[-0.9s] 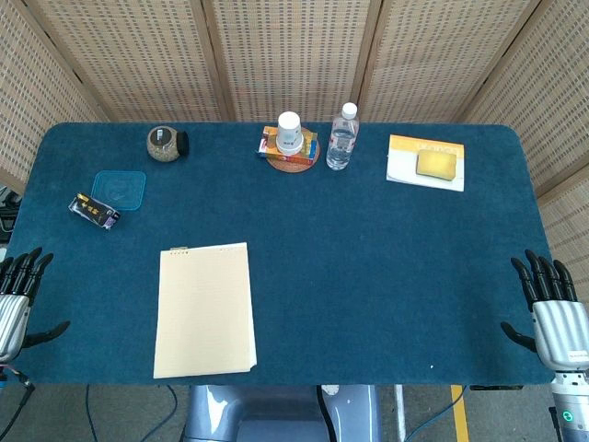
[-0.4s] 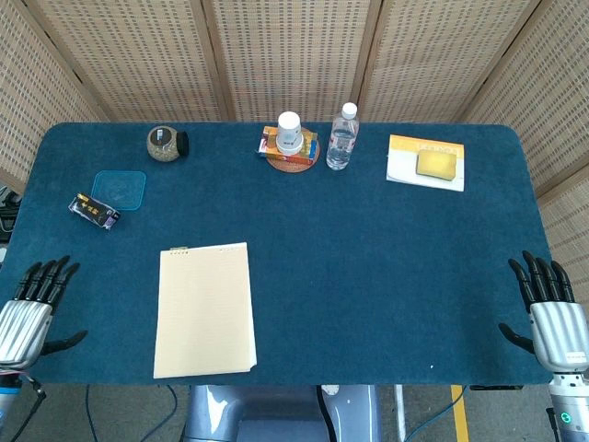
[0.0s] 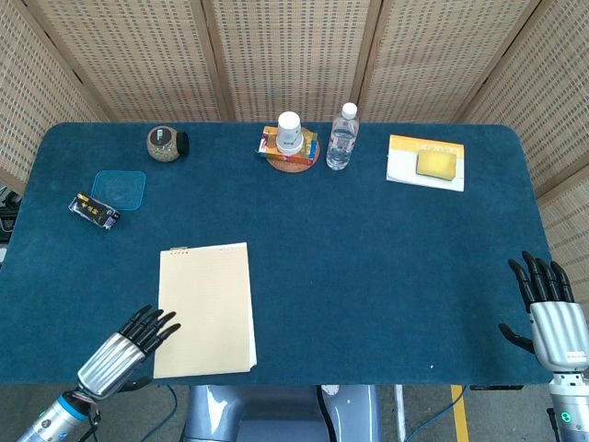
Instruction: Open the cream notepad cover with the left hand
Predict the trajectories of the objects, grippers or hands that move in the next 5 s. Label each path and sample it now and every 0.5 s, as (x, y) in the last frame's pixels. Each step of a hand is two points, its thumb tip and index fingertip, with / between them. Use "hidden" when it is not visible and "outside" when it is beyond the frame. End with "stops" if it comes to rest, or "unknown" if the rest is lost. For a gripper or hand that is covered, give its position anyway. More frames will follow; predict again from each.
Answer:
cream notepad: (205, 311) (205, 311) (205, 311) (206, 308) (207, 305) (208, 300) (210, 295) (210, 294) (214, 291) (217, 287) (217, 286)
left robot hand: (152, 378)/(180, 325) (169, 382)/(201, 336) (173, 378)/(203, 333) (174, 374)/(203, 331) (174, 369)/(202, 326) (173, 358)/(201, 311) (170, 346)/(199, 292) (168, 350)/(196, 302) (171, 344)/(198, 301) (173, 336)/(195, 307) (175, 332)/(187, 316)
right robot hand: (500, 325)/(510, 261) (503, 324)/(514, 259) (504, 323)/(516, 258) (504, 323)/(516, 258) (504, 323)/(516, 258) (506, 323)/(518, 258) stops

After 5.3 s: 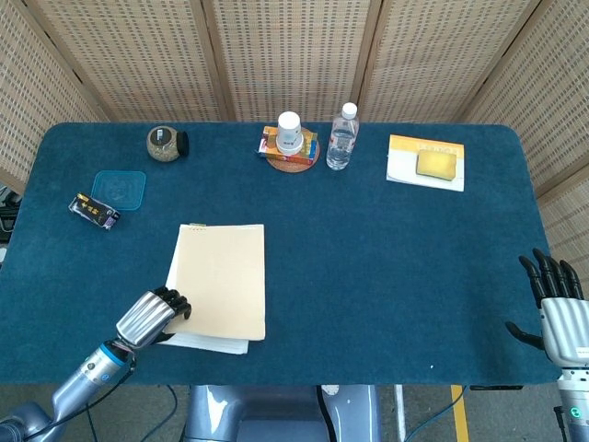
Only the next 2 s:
cream notepad: (216, 288) (212, 313) (213, 314) (202, 277) (203, 263)
left robot hand: (175, 333)/(187, 319) (169, 357)/(177, 350) (171, 283)/(175, 274) (148, 209)/(148, 189) (131, 190)/(109, 140)

